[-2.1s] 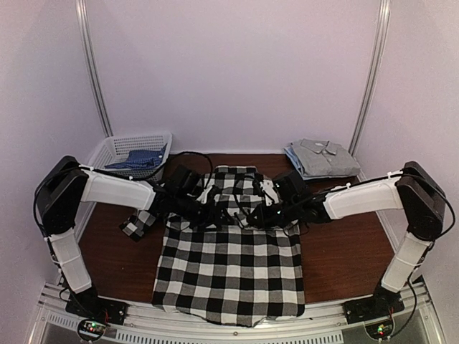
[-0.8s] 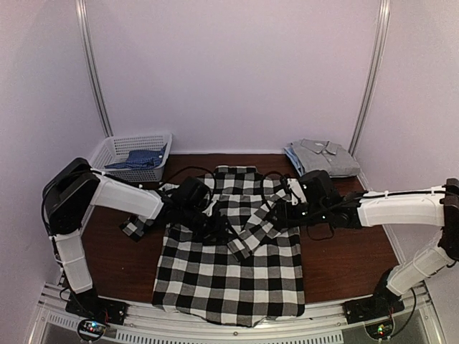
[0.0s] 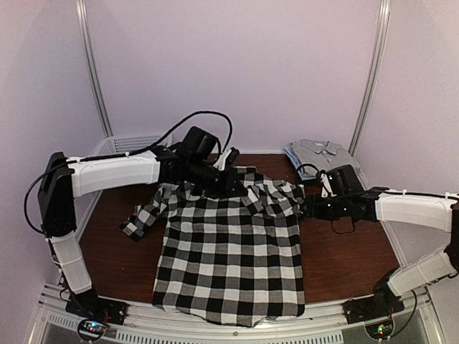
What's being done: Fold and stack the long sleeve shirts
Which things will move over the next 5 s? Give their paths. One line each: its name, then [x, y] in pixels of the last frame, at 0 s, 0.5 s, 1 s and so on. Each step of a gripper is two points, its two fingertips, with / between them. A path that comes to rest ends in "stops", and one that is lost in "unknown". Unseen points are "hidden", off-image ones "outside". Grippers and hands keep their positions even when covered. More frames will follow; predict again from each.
black and white checked shirt: [225, 247] [223, 246] [222, 246] [222, 246] [223, 244] [223, 241] [217, 238] [215, 237] [214, 238] stops
left gripper: [248, 191]/[246, 194] [213, 149]/[211, 152] [203, 149]/[202, 153] [203, 150]/[202, 154] [208, 144]/[206, 148] [208, 134]/[207, 139] [187, 124]/[186, 127] [180, 121]/[178, 125] [176, 126]/[175, 130] [174, 141]/[173, 145] [172, 143]/[171, 147]
right gripper: [300, 206]/[304, 216] [300, 216]/[305, 224] [289, 250]/[296, 259] [293, 285]/[300, 293] [299, 291]/[305, 297] [301, 289]/[305, 293] [273, 290]/[277, 294] [251, 292]/[256, 296] [240, 292]/[246, 296] [231, 274]/[240, 280] [240, 207]/[246, 214]

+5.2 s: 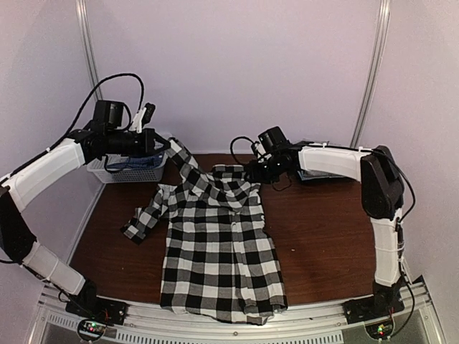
left gripper: [171, 144]/[170, 148] [177, 149]/[176, 152] [182, 151]/[180, 155] [191, 155]/[189, 159] [206, 164]/[204, 167] [238, 189]/[235, 192] [256, 233]/[253, 237] [258, 251]/[256, 254] [262, 251]/[255, 255] [244, 213]/[236, 217] [242, 211]/[236, 214]
right gripper: [245, 173]/[249, 181] [254, 176]/[258, 182] [259, 179]/[262, 183] [262, 169]/[266, 173] [269, 161]/[274, 166] [271, 176]/[277, 182] [279, 195]/[285, 202] [280, 205]/[288, 212] [283, 212]/[290, 220] [267, 229]/[275, 237] [261, 245]/[268, 251]

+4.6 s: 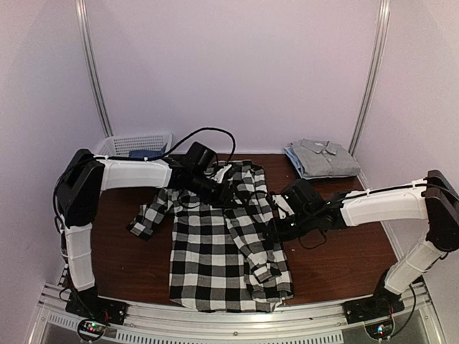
black and white checked shirt: [220, 239] [221, 238] [227, 234] [235, 230] [235, 230] [235, 230] [235, 230] [235, 230] [237, 230] stops
left gripper: [240, 204]/[232, 209] [244, 211]/[237, 213] [253, 204]/[248, 207] [259, 194]/[254, 198] [214, 185]/[210, 191] [178, 209]/[168, 214] [172, 223]/[160, 228] [170, 222]/[162, 225] [181, 208]/[177, 212] [202, 186]/[199, 190] [213, 176]/[210, 179]
right gripper: [264, 232]/[272, 241] [262, 247]/[268, 253] [268, 249]/[272, 254] [279, 242]/[285, 247] [276, 219]/[283, 228] [272, 208]/[280, 218] [272, 208]/[280, 218] [273, 211]/[281, 221] [262, 208]/[270, 218] [228, 196]/[237, 209] [205, 191]/[214, 207]

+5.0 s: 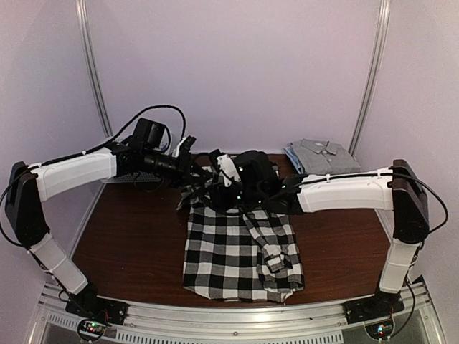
black and white checked shirt: [240, 231] [240, 231] [242, 231] [246, 230] [248, 229] [249, 229] [249, 228] [253, 227] [255, 229] stops
left gripper: [213, 176]/[210, 179] [211, 174]/[206, 178] [198, 181]/[190, 188] [182, 241]/[175, 247] [192, 257]/[184, 264] [196, 264]/[191, 269] [198, 260]/[194, 263] [217, 258]/[213, 261] [230, 263]/[226, 266] [243, 268]/[239, 271] [250, 273]/[245, 276]
right gripper: [205, 191]/[214, 207] [211, 183]/[218, 195] [240, 163]/[244, 168] [267, 129]/[269, 134] [269, 123]/[271, 129] [270, 122]/[272, 127] [270, 122]/[272, 128] [270, 123]/[272, 129] [279, 129]/[281, 134] [288, 134]/[290, 140] [286, 150]/[289, 155]

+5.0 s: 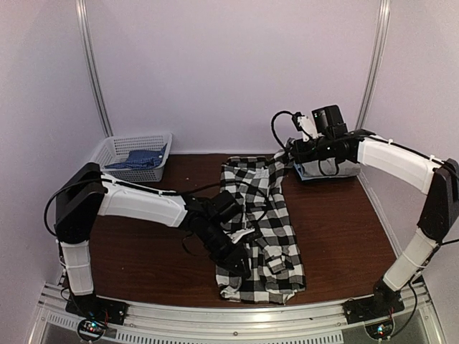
left gripper: [250, 274]/[245, 277] [243, 243]/[237, 249] [221, 233]/[214, 239] [223, 234]/[215, 240] [228, 241]/[219, 246] [235, 250]/[225, 255] [238, 257]/[228, 261] [235, 262]/[229, 265] [233, 257]/[226, 260] [227, 259]/[219, 262] [222, 241]/[214, 245]
right gripper: [287, 148]/[290, 153] [271, 186]/[275, 190] [258, 242]/[262, 247] [249, 254]/[255, 259] [249, 238]/[256, 245] [260, 205]/[266, 214] [260, 203]/[267, 211] [261, 202]/[267, 210] [257, 196]/[264, 205] [258, 200]/[264, 208] [260, 199]/[267, 207]

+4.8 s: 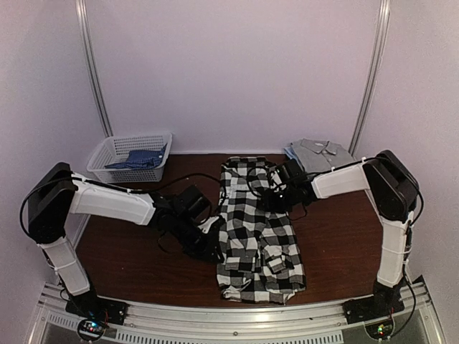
black and white checked shirt: [257, 234] [257, 234] [257, 234] [256, 234] [246, 230] [235, 225] stops
left gripper: [224, 259]/[216, 263] [219, 210]/[211, 215] [223, 209]/[216, 213] [223, 210]/[218, 213] [212, 207]/[208, 210] [199, 202]/[193, 206] [195, 215]/[187, 220] [197, 246]/[189, 250] [200, 254]/[192, 258] [204, 256]/[196, 260] [205, 257]/[200, 260]
right gripper: [261, 204]/[267, 211] [259, 191]/[266, 199] [243, 205]/[250, 213] [234, 218]/[241, 225] [227, 218]/[234, 224] [235, 212]/[242, 219] [259, 224]/[266, 233] [268, 247]/[275, 255] [265, 251]/[273, 259] [264, 253]/[272, 260] [264, 254]/[269, 260]

